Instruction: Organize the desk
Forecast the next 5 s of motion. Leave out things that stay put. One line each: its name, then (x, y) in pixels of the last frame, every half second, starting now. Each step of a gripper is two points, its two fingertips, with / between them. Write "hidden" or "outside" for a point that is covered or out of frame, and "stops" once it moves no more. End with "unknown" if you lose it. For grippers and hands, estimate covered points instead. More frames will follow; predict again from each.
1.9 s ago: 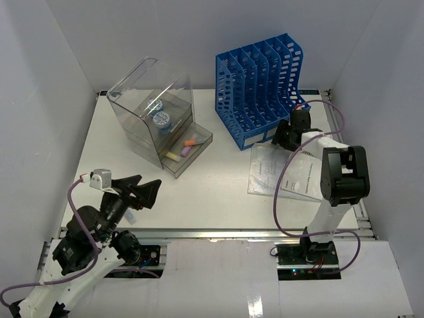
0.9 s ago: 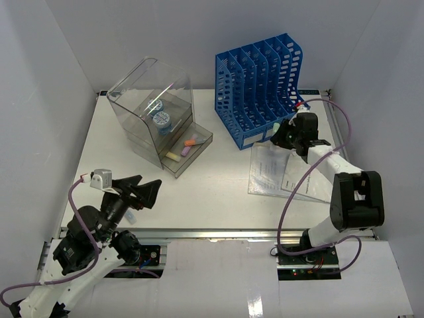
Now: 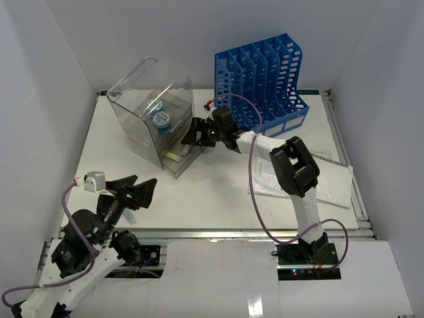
clear plastic drawer: (184, 148) (184, 148) (184, 148) (176, 144) (168, 139) (160, 134) stops
robot's left gripper: (137, 175)/(155, 178) (158, 175)/(176, 180) (204, 170)/(209, 173) (191, 160)/(203, 167) (181, 141)/(196, 147) (184, 142)/(203, 149) (183, 165)/(199, 174) (179, 169)/(194, 179) (178, 169)/(194, 179) (178, 169)/(194, 179) (190, 171)/(202, 183)
robot's right gripper: (182, 142)/(195, 143) (202, 151)/(211, 137) (251, 170)/(254, 159) (257, 173)/(259, 163) (258, 172)/(261, 162) (259, 174)/(264, 157) (279, 175)/(290, 158) (294, 165)/(306, 150) (299, 158)/(305, 140) (297, 165)/(300, 149) (298, 161)/(299, 160)

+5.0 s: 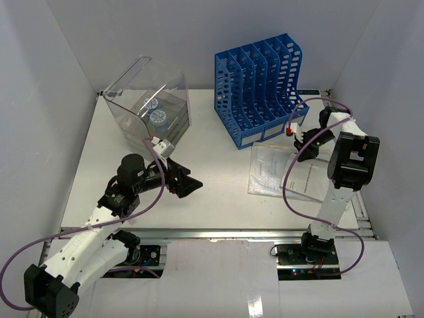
white spiral notebook: (316, 179) (307, 186) (300, 189) (294, 192) (284, 189) (267, 163) (241, 97) (235, 92) (233, 93) (237, 97) (239, 100)
robot's left gripper: (190, 171)/(202, 183) (228, 179)/(239, 187) (255, 181)/(267, 192) (262, 182)/(273, 192) (271, 187)/(272, 187) (248, 170)/(249, 170) (226, 104)/(227, 104) (220, 99)/(221, 99) (224, 99)/(225, 99) (232, 106)/(232, 105) (235, 106)/(236, 106)
robot's right gripper: (298, 161)/(299, 160) (298, 165)/(298, 164) (290, 168)/(291, 167) (287, 172)/(287, 171) (285, 177)/(285, 171) (284, 176)/(295, 156) (284, 175)/(296, 160) stops

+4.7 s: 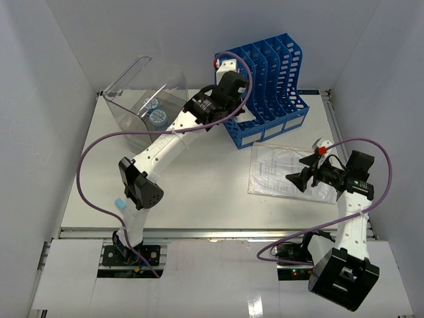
robot's left gripper: (234, 105)/(235, 105) (233, 106)/(233, 106) (230, 106)/(231, 106) (229, 106)/(230, 106) (229, 106)/(230, 106) (228, 107)/(229, 107) (229, 109)/(229, 109) (229, 107)/(230, 107) (227, 106)/(230, 105) (217, 87)/(241, 84) (172, 130)/(195, 133)
robot's right gripper: (286, 175)/(299, 160) (286, 175)/(299, 160) (286, 174)/(299, 160) (287, 174)/(300, 159) (282, 178)/(293, 159) (247, 146)/(258, 126) (233, 129)/(248, 110) (229, 128)/(243, 109) (229, 113)/(231, 112) (240, 106)/(241, 106) (236, 105)/(252, 93)

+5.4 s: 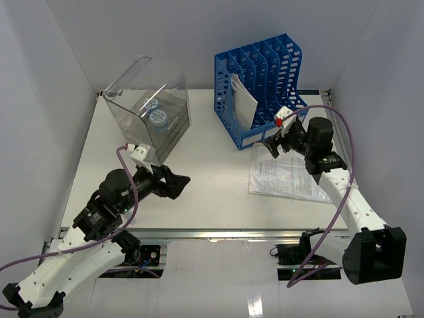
translucent document pouch: (292, 173) (292, 173) (292, 173) (292, 175) (293, 187) (288, 190) (283, 193) (276, 194) (263, 186) (255, 179) (255, 173)
robot's left gripper: (171, 170)/(189, 177) (175, 189)/(188, 200) (173, 191)/(186, 203) (174, 192)/(187, 202) (194, 202)/(207, 204) (227, 193)/(242, 202) (245, 186)/(257, 196) (250, 189)/(250, 189) (242, 180)/(242, 180) (232, 171)/(232, 171) (222, 167)/(222, 167)
robot's right gripper: (263, 141)/(278, 124) (277, 166)/(286, 150) (281, 155)/(290, 141) (283, 157)/(288, 147) (284, 166)/(284, 166) (282, 164)/(282, 164) (279, 163)/(279, 163) (278, 187)/(278, 166) (267, 182)/(260, 156) (262, 183)/(255, 165) (263, 181)/(258, 165)

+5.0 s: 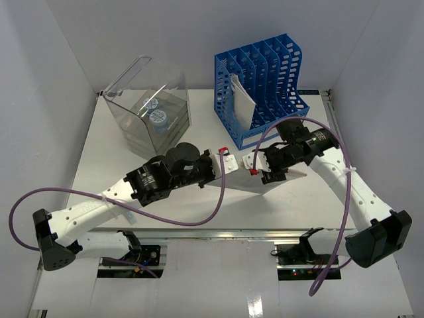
translucent document pouch: (255, 172) (255, 169) (261, 151) (261, 135) (257, 140) (253, 150) (251, 154) (244, 164) (240, 167) (247, 153) (255, 133)
robot's left gripper: (221, 167)/(221, 167) (221, 162)/(221, 162) (196, 133)/(215, 157) (196, 163)/(214, 179) (211, 150)/(226, 167) (227, 138)/(233, 153) (229, 153)/(229, 153) (225, 163)/(225, 163) (223, 160)/(224, 163) (205, 147)/(217, 169) (178, 154)/(195, 173)
robot's right gripper: (263, 180)/(258, 165) (258, 174)/(256, 168) (263, 146)/(263, 144) (265, 134)/(265, 134) (271, 131)/(271, 130) (268, 148)/(268, 147) (266, 158)/(268, 143) (262, 162)/(263, 144) (254, 164)/(254, 158) (258, 147)/(259, 142) (264, 128)/(268, 124)

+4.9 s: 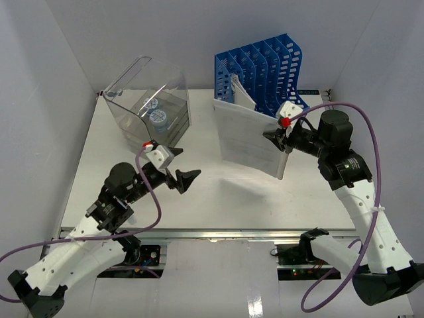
translucent document pouch: (252, 138) (265, 116) (272, 89) (284, 61) (294, 46) (286, 54) (265, 62) (254, 68) (250, 80) (252, 86) (254, 86)
robot's left gripper: (184, 150)/(200, 170) (162, 166)/(179, 185) (161, 173)/(178, 191) (161, 175)/(177, 193) (160, 175)/(177, 193) (163, 176)/(179, 194) (164, 178)/(180, 196) (164, 179)/(180, 197) (162, 179)/(179, 197) (164, 179)/(180, 196) (166, 180)/(181, 193)
robot's right gripper: (262, 133)/(266, 128) (279, 111)/(284, 107) (292, 88)/(297, 85) (296, 67)/(302, 65) (327, 23)/(335, 20) (299, 46)/(305, 43) (273, 54)/(279, 51) (257, 60)/(262, 57) (250, 71)/(255, 68) (248, 91)/(267, 80) (273, 142)/(294, 129)

